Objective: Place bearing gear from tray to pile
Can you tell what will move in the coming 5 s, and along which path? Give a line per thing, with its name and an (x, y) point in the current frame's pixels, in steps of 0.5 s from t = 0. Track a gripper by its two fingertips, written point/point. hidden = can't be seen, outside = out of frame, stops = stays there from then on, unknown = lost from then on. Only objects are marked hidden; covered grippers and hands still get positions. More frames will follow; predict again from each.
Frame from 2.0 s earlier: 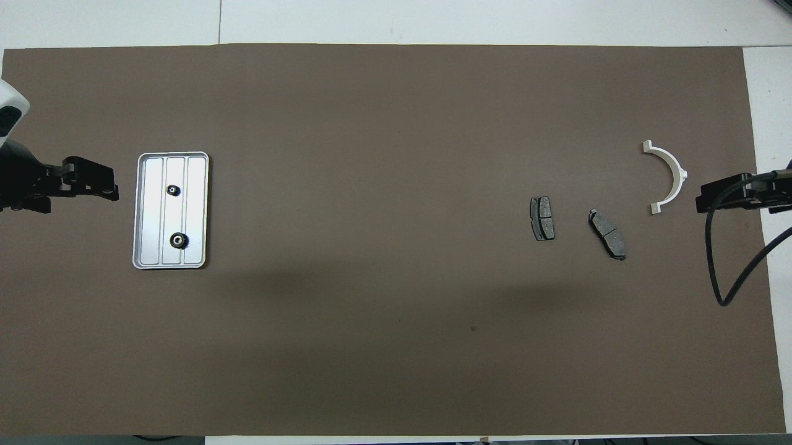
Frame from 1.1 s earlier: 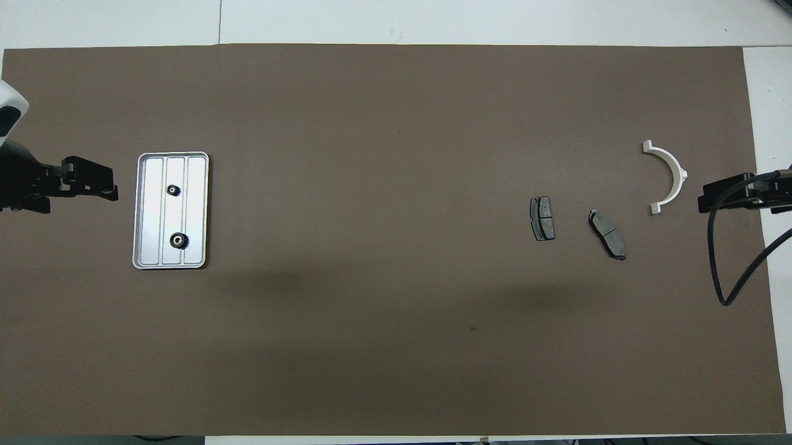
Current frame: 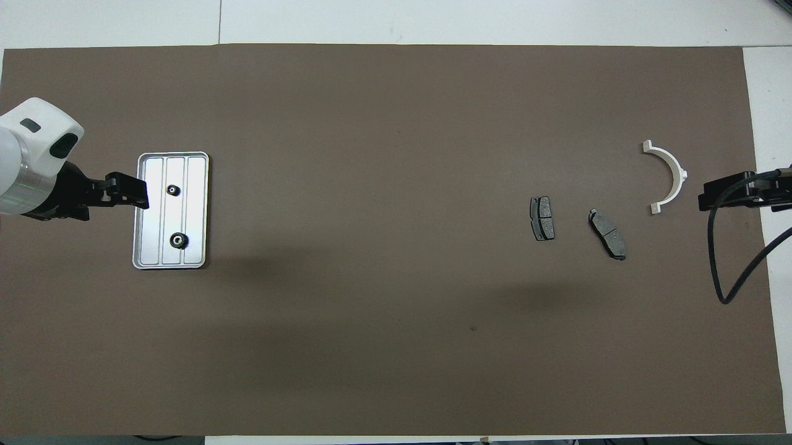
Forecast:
robot's left gripper: (144, 201)/(89, 212) (165, 214)/(114, 225) (178, 227)/(130, 237) (179, 229)/(137, 235) (180, 231)/(144, 237) (185, 234)/(150, 239) (189, 236)/(154, 241) (193, 236)/(163, 241) (191, 236)/(166, 240) (187, 236)/(171, 238) (204, 210)/(187, 214)

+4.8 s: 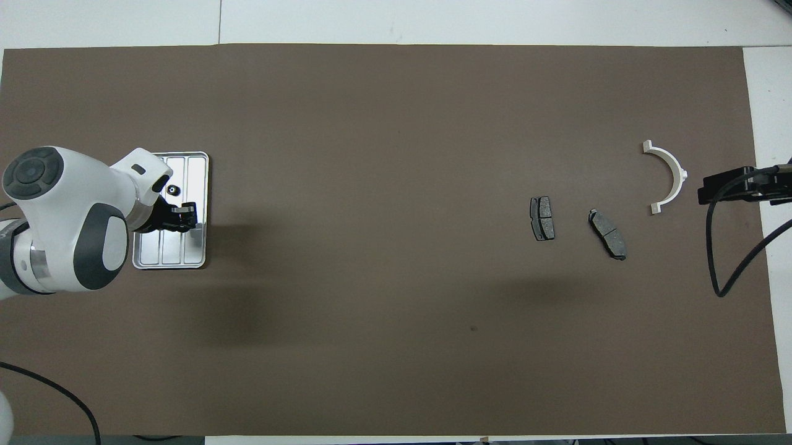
robot's left gripper: (189, 221)/(173, 224) (253, 201)/(237, 207) (354, 198)/(339, 207) (397, 209)/(384, 217) (402, 204)/(389, 213) (406, 204)/(393, 213) (413, 199)/(386, 218) (390, 182)/(362, 204) (323, 175)/(291, 191) (218, 182)/(181, 191) (202, 186)/(170, 191)
robot's right gripper: (772, 196)/(704, 196) (774, 197)/(706, 196) (771, 195)/(704, 194) (768, 194)/(702, 193) (751, 183)/(689, 182) (725, 168)/(667, 168) (716, 165)/(660, 164) (680, 140)/(628, 141) (585, 135)/(535, 134) (489, 186)/(440, 181) (463, 199)/(415, 198)

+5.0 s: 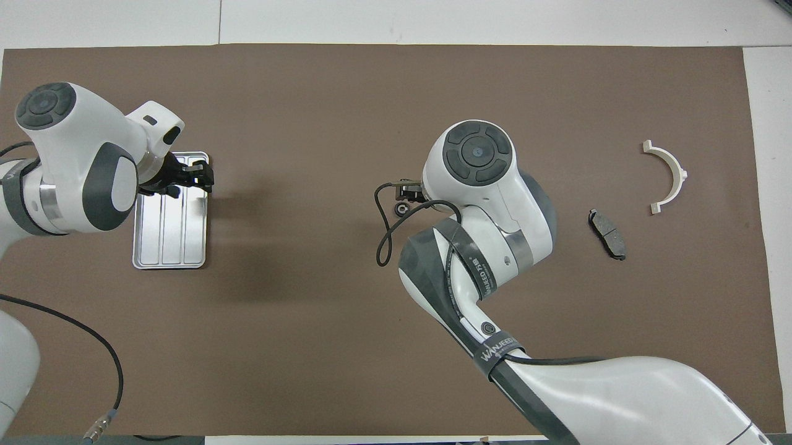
robot's left gripper: (204, 186)/(173, 191) (185, 186)/(156, 190) (170, 182)/(142, 186) (176, 184)/(148, 188) (179, 188)/(152, 191) (182, 191)/(156, 194) (181, 191)/(158, 194) (180, 190)/(160, 193) (176, 191)/(165, 192) (181, 186)/(171, 188) (233, 186)/(222, 189)
robot's right gripper: (463, 199)/(416, 198) (445, 211)/(399, 214) (433, 213)/(390, 217) (431, 212)/(389, 215) (429, 211)/(391, 214) (424, 210)/(387, 212) (413, 208)/(396, 209) (427, 186)/(410, 186) (593, 124)/(574, 128) (646, 132)/(629, 137) (626, 153)/(610, 157)

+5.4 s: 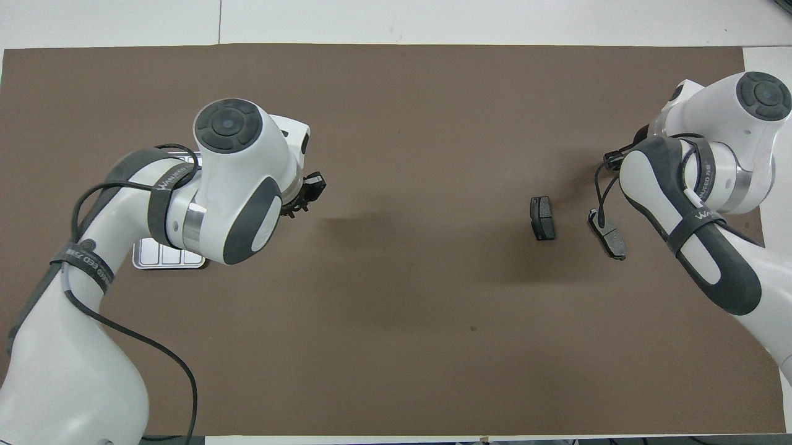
robot's left gripper: (298, 204)/(287, 209) (361, 220)/(352, 227) (383, 216)/(374, 223) (387, 214)/(378, 220) (386, 216)/(377, 223) (387, 216)/(376, 225) (392, 206)/(358, 231) (332, 175)/(295, 206) (234, 161)/(188, 186) (151, 184)/(97, 204) (123, 212)/(64, 227)
robot's right gripper: (625, 159)/(609, 164) (622, 164)/(607, 169) (622, 165)/(605, 170) (633, 158)/(599, 167) (626, 151)/(589, 159) (630, 150)/(594, 159) (627, 151)/(591, 159) (528, 180)/(490, 182) (445, 218)/(406, 213) (406, 217)/(368, 212) (402, 212)/(366, 208)

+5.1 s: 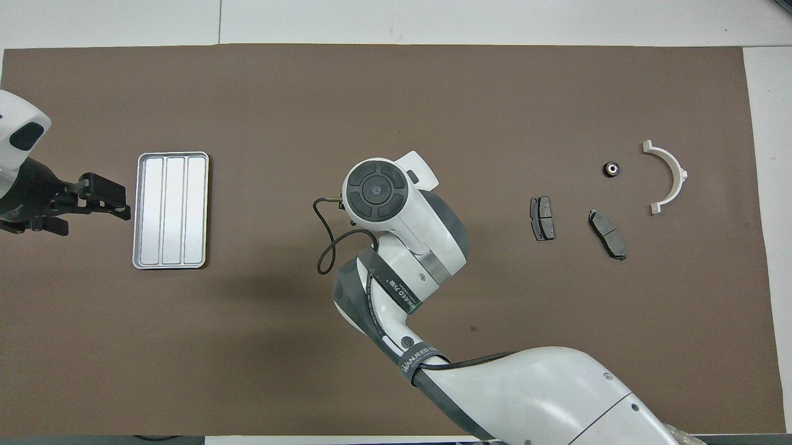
robot's left gripper: (122, 213)/(62, 227) (116, 213)/(56, 228) (106, 211)/(46, 227) (112, 201)/(53, 215) (104, 195)/(43, 210) stops
robot's right gripper: (401, 213)/(365, 208) (401, 213)/(365, 210) (403, 218)/(372, 216) (402, 217)/(370, 215) (401, 218)/(372, 217) (392, 219)/(381, 219) (410, 201)/(399, 201) (505, 149)/(494, 151) (578, 149)/(567, 152) (581, 157)/(571, 161) (586, 165)/(576, 168)

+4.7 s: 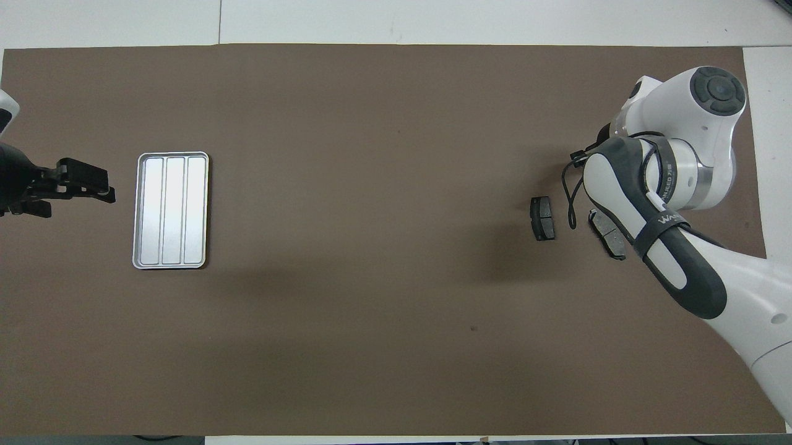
robot's right gripper: (588, 159)/(578, 162) (584, 167)/(574, 171) (591, 162)/(564, 171) (601, 154)/(557, 165) (622, 154)/(574, 163) (711, 173)/(647, 181) (772, 179)/(701, 183) (788, 196)/(721, 194) outside/(730, 202) outside/(744, 203) outside/(743, 203)

